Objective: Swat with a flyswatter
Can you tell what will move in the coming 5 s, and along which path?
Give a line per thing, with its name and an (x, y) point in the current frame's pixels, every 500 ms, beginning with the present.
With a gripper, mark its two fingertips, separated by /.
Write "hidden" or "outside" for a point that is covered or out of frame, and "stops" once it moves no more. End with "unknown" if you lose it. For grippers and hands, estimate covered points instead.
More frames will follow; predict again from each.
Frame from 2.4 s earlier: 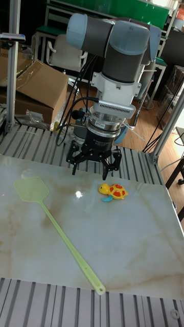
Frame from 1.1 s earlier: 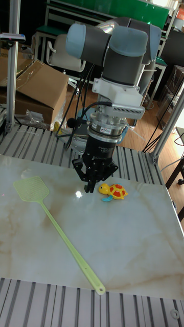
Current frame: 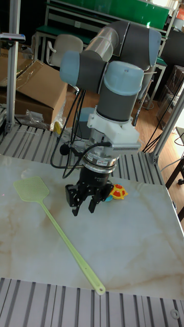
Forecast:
green flyswatter: (58, 228) (58, 228) (58, 228) (58, 228) (58, 228) (58, 228) (58, 228) (58, 228) (58, 228) (59, 228) (62, 228)
black two-finger gripper: (75, 215)/(92, 212) (73, 223)/(90, 218) (70, 232)/(88, 225) (69, 242)/(87, 235) (68, 252)/(86, 244) (67, 256)/(84, 248) (68, 260)/(85, 251) (71, 262)/(87, 254) (75, 264)/(88, 258) (80, 266)/(87, 261) (79, 264)/(87, 261)

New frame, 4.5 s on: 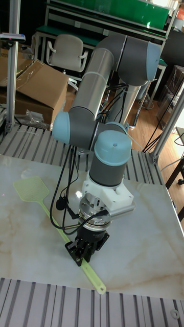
green flyswatter: (59, 228) (62, 228) (64, 219) (66, 211) (68, 210) (70, 211) (69, 219) (67, 228) (64, 234) (64, 237) (64, 238)
black two-finger gripper: (80, 266)/(87, 261) (79, 264)/(87, 261) (79, 252)/(87, 249) (80, 239)/(88, 236) (83, 236)/(91, 233) (86, 235)/(94, 232) (88, 247)/(95, 244) (88, 261)/(95, 257) (86, 270)/(93, 266) (86, 275)/(93, 271) (85, 277)/(93, 272)

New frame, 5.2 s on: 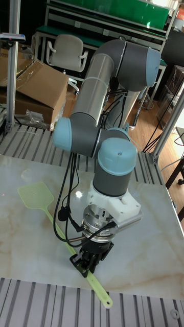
green flyswatter: (64, 238) (64, 238) (64, 238) (65, 238) (68, 235) (70, 230) (71, 240) (71, 236) (69, 231) (68, 239) (63, 228)
black two-finger gripper: (85, 277)/(93, 272) (83, 278)/(94, 271) (82, 279)/(96, 271) (85, 281)/(97, 274) (89, 277)/(98, 272) (92, 271)/(101, 266) (97, 280)/(105, 275) (97, 277)/(105, 271) (95, 271)/(103, 265) (97, 277)/(104, 271) (88, 268)/(96, 262)

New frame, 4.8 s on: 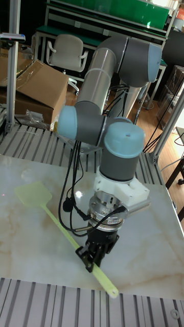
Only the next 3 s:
green flyswatter: (64, 233) (61, 221) (61, 229) (64, 231) (67, 229) (66, 228) (66, 228)
black two-finger gripper: (90, 272)/(98, 266) (84, 262)/(92, 256) (85, 268)/(93, 263) (88, 269)/(96, 264) (90, 265)/(98, 260) (85, 261)/(101, 252) (85, 250)/(93, 246)

